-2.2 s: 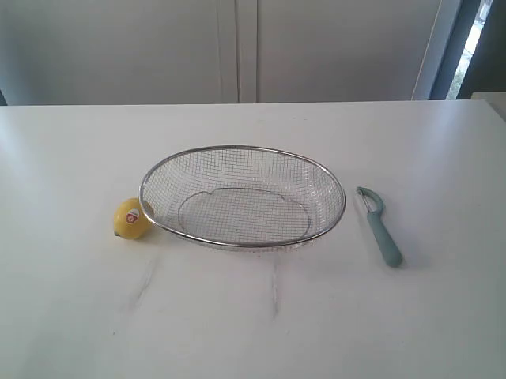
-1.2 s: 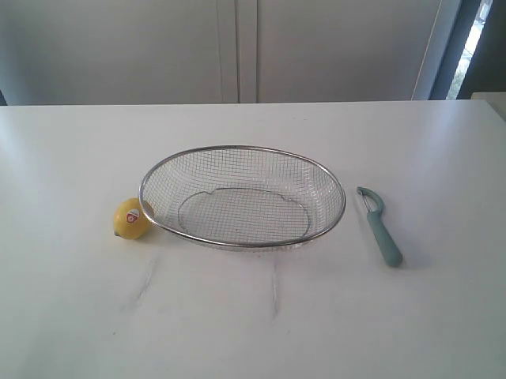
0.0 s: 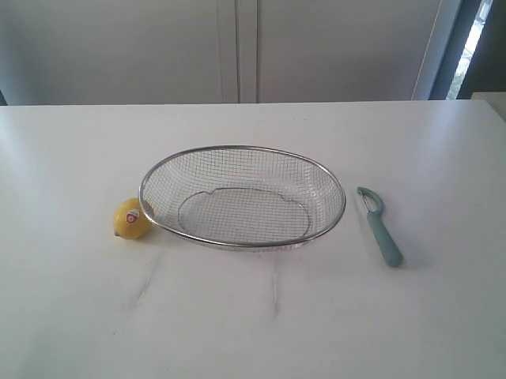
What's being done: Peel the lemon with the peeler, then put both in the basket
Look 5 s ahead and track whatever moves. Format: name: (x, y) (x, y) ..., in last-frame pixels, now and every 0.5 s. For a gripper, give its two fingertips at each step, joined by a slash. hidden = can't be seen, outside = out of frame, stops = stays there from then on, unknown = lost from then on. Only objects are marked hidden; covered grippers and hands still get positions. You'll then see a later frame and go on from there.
teal peeler: (381, 227) (381, 227) (381, 227) (381, 227) (381, 227) (381, 227) (381, 227) (382, 227) (386, 224) (407, 181) (429, 140)
robot's right gripper: outside (492, 95)/(492, 95) (417, 182)/(417, 182) (373, 223)/(403, 218) (370, 232)/(400, 227) (369, 241)/(398, 236) (368, 242)/(397, 237) (370, 246)/(394, 241) (378, 250)/(395, 246) (392, 200)/(411, 196) (423, 152)/(446, 150)

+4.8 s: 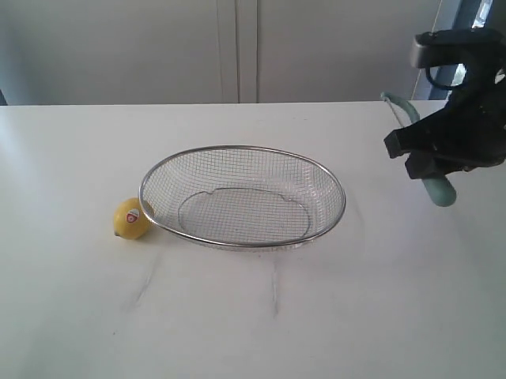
teal peeler: (422, 150) (439, 125) stops
robot's left gripper: outside outside outside outside outside outside outside (42, 177)/(46, 178) (55, 195)/(110, 211) (81, 201)/(129, 225) (106, 204)/(152, 234)
robot's right gripper: (409, 173)/(431, 171) (425, 150)/(449, 147) stops

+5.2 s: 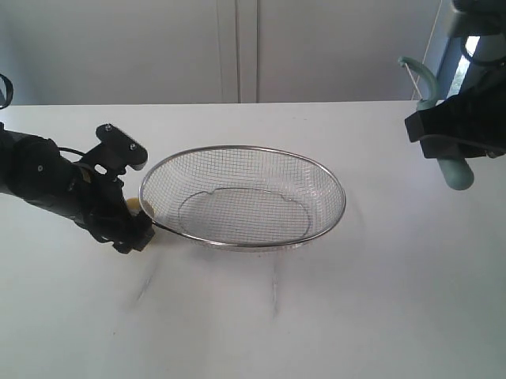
yellow lemon: (133, 219) (134, 218) (134, 218) (89, 244) (106, 222) (142, 186) (136, 164) (118, 137) (122, 120) (148, 126) (159, 138)
teal peeler: (439, 125) (439, 125) (439, 125) (439, 125) (439, 125) (439, 125) (439, 123) (439, 121) (428, 128) (402, 144) (252, 222)
robot's left gripper: (110, 206)/(154, 236) (115, 212)/(159, 242) (119, 210)/(157, 236) (84, 248)/(116, 275) (102, 199)/(117, 248) (141, 160)/(154, 223) (129, 136)/(146, 204) (112, 117)/(131, 191) (95, 84)/(125, 150) (134, 105)/(164, 152) (146, 116)/(172, 166)
robot's right gripper: (425, 150)/(449, 147) (425, 150)/(449, 147) (425, 150)/(449, 147) (425, 150)/(449, 147) (425, 150)/(449, 147) (425, 150)/(449, 147) (425, 149)/(449, 146) (425, 145)/(448, 143) (425, 145)/(448, 143) (391, 165)/(412, 164) (251, 239)/(264, 241)

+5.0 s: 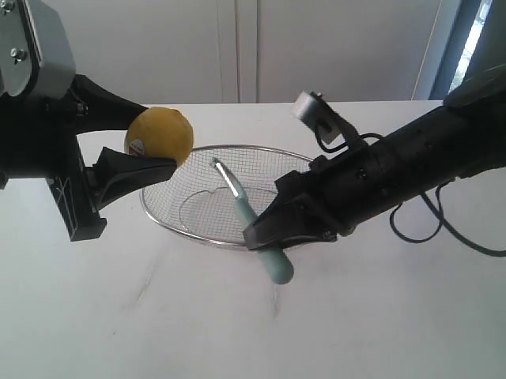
yellow lemon: (159, 138) (174, 157) stops
teal peeler: (252, 222) (217, 231) (216, 231) (217, 229) (221, 221) (226, 209) (230, 191) (247, 154) (275, 143) (251, 213) (220, 216)
robot's left gripper: (146, 116)/(172, 166) (164, 139)/(188, 183) stops
robot's right gripper: (251, 239)/(264, 241) (210, 251)/(224, 254) (208, 249)/(222, 253) (208, 249)/(222, 253) (216, 236)/(230, 242) (214, 231)/(227, 238) (225, 207)/(237, 216) (224, 184)/(235, 193) (280, 151)/(291, 158) (239, 231)/(251, 240) (207, 226)/(217, 238)

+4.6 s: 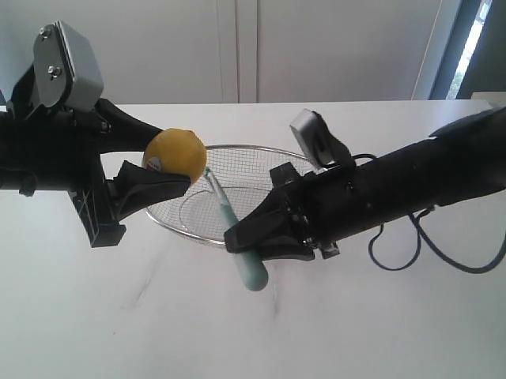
teal peeler: (235, 230) (217, 213) (215, 205) (214, 197) (221, 167) (257, 136) (268, 168) (231, 216) (209, 224) (207, 213) (205, 203)
robot's right gripper: (225, 242)/(237, 252) (207, 225)/(217, 237) (206, 217)/(216, 229) (206, 210)/(216, 222) (214, 193)/(224, 205) (241, 145)/(250, 156) (267, 186)/(278, 195) (214, 241)/(223, 253) (198, 237)/(208, 250) (195, 219)/(205, 232) (195, 215)/(205, 228)

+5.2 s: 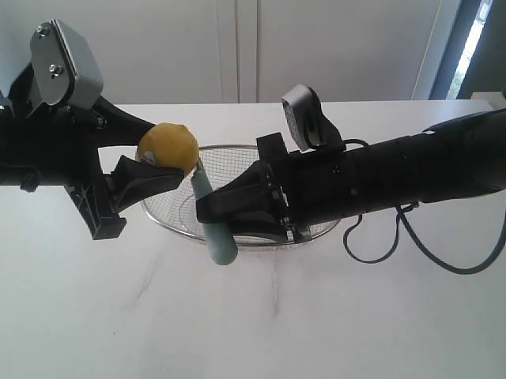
teal peeler: (206, 198) (245, 172) (285, 146) (242, 192) (212, 218) (205, 218) (198, 219) (214, 194) (217, 189) (219, 192) (215, 198)
robot's right gripper: (195, 213)/(205, 225) (222, 173)/(231, 187) (281, 146)/(291, 158) (220, 226)/(230, 237) (205, 229)/(215, 241) (195, 235)/(206, 247) (188, 232)/(199, 243) (215, 199)/(225, 211) (220, 192)/(230, 203) (221, 196)/(231, 207) (216, 207)/(227, 218)

